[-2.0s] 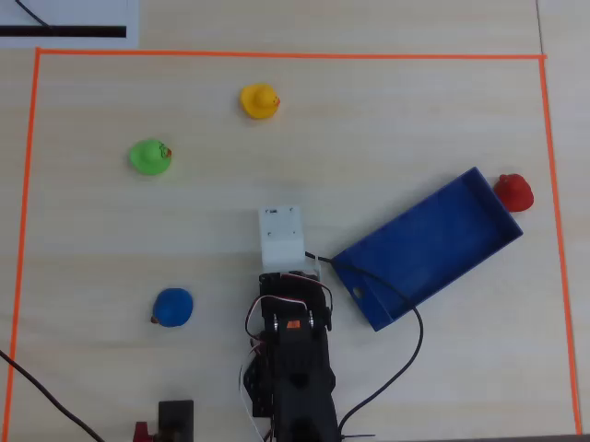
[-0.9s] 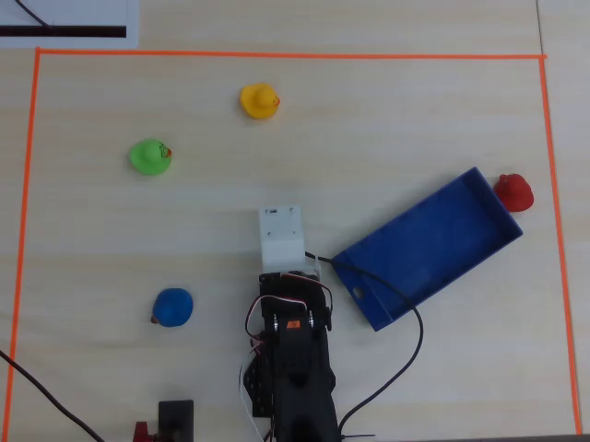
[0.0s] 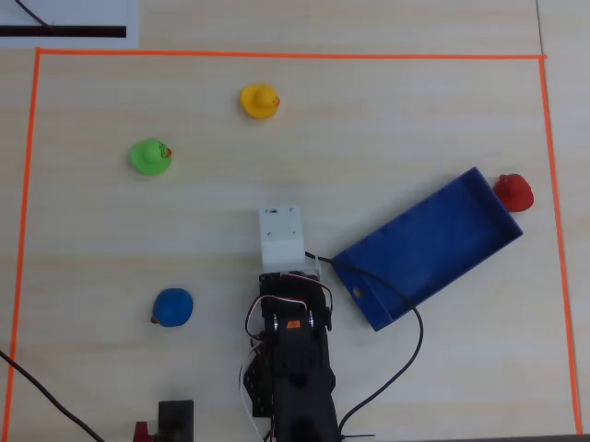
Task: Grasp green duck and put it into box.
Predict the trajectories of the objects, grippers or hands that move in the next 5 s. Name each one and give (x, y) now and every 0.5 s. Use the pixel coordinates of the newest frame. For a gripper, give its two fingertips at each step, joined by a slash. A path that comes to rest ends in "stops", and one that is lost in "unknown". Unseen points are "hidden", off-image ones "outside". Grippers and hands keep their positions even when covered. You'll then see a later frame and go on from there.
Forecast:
gripper: (287, 276)/(284, 277) (287, 276)/(284, 277) (287, 276)/(285, 277) (262, 241)/(262, 241) (178, 148)/(158, 158) (149, 139)/(102, 165) (149, 120)/(103, 143) (160, 130)/(113, 152) (159, 145)/(120, 165) (157, 141)/(145, 148) (212, 121)/(201, 123)

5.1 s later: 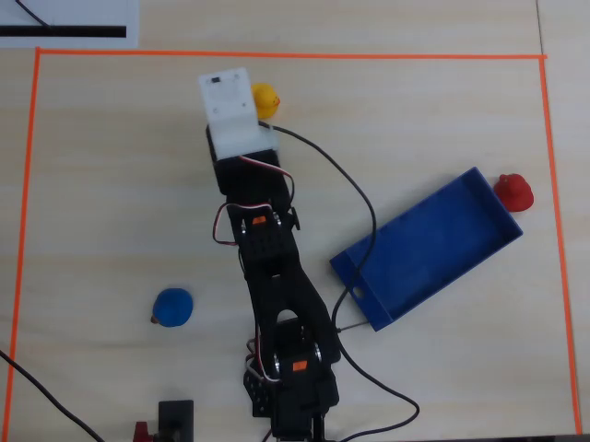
green rubber duck: hidden hidden hidden (456, 238) (449, 232) (444, 228) (433, 222) stops
gripper: (236, 110)/(225, 112) (440, 107)/(431, 101) (510, 229)/(504, 220) (456, 242)/(451, 234) (448, 240)/(442, 234) (457, 240)/(441, 221) (463, 209)/(450, 194) (333, 149)/(333, 149) (296, 246)/(296, 246) (280, 272)/(280, 272) (283, 274)/(272, 273)

